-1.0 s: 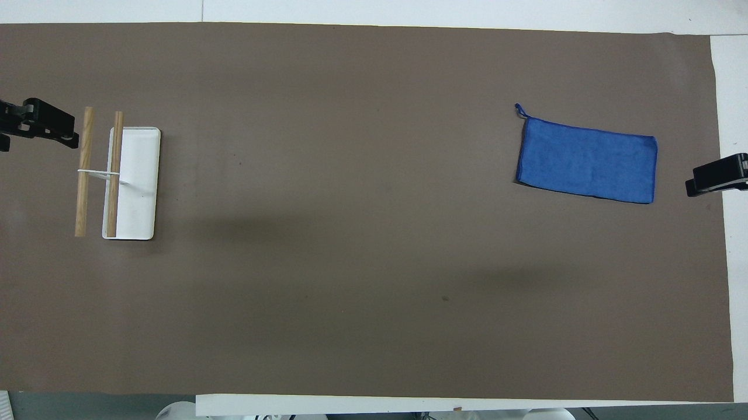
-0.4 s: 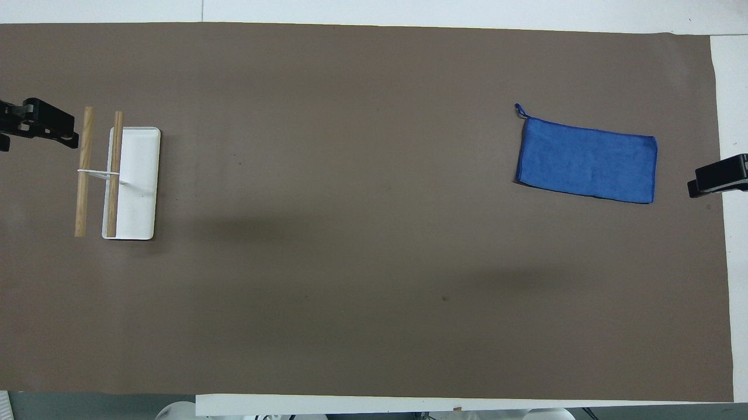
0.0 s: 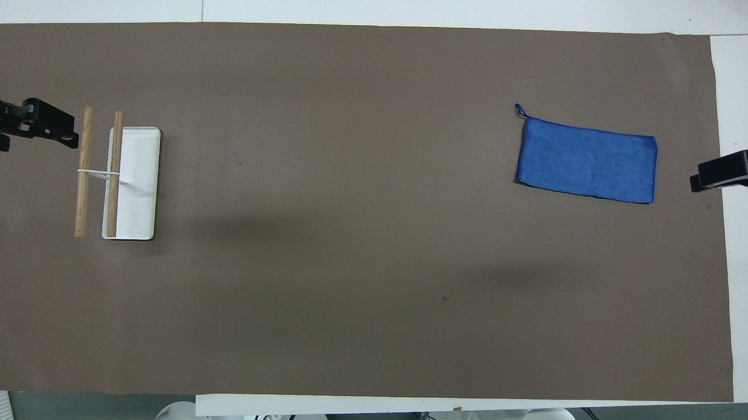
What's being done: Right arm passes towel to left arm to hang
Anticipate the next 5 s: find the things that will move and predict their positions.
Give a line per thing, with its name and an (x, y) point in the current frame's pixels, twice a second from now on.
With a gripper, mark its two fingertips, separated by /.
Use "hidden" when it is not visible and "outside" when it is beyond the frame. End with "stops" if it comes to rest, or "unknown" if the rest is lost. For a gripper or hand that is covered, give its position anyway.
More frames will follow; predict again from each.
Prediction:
blue towel: (586, 161) (586, 161) (586, 161) (586, 161) (586, 162) (581, 162) (544, 152) (463, 163) (387, 188) (353, 190) (348, 188)
robot's left gripper: (70, 140)/(5, 143) (70, 140)/(5, 143) (70, 140)/(5, 143) (69, 140)/(5, 143) (69, 140)/(5, 143) (69, 140)/(5, 143) (82, 149)/(17, 158) (189, 132)/(142, 170) (254, 109)/(228, 158) (309, 149)/(289, 195) (318, 169)/(298, 214)
robot's right gripper: outside/(697, 181) (673, 149)/(622, 150) (626, 176)/(587, 176) (614, 183)/(582, 183) (606, 186)/(583, 186) (590, 186)/(588, 186) (565, 159)/(563, 159) (468, 155)/(466, 154) (391, 178)/(389, 176) (355, 177)/(353, 175) (355, 174)/(354, 172)

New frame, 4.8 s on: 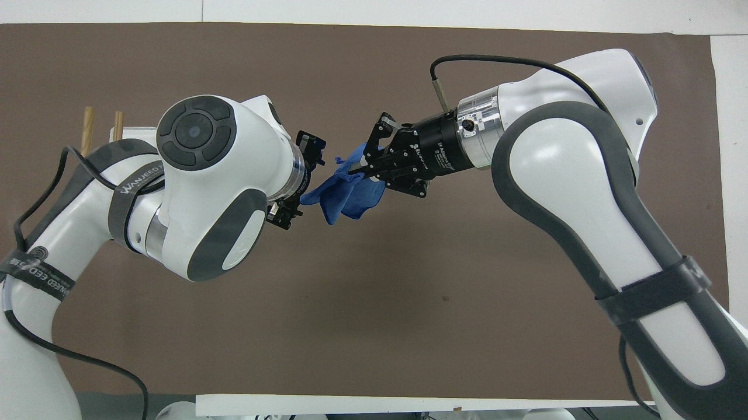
blue towel: (347, 189) (348, 188) (347, 187) (306, 192) (202, 159) (93, 159) (85, 156) (93, 156) (104, 155) (118, 155) (118, 155)
robot's left gripper: (316, 164)/(296, 210) (318, 174)/(306, 214) (310, 191)/(310, 192) (265, 158)/(264, 159) (155, 134)/(154, 135) (7, 117)/(6, 118) outside (8, 130)/(7, 131) (11, 134)/(7, 137) (1, 119)/outside (11, 125)/outside
robot's right gripper: (355, 174)/(353, 172) (356, 174)/(354, 171) (356, 166)/(355, 164) (379, 172)/(360, 150) (522, 145)/(476, 127) (690, 147)/(630, 135) outside/(706, 164) outside/(715, 186) outside/(710, 190) outside/(715, 192) outside/(718, 203)

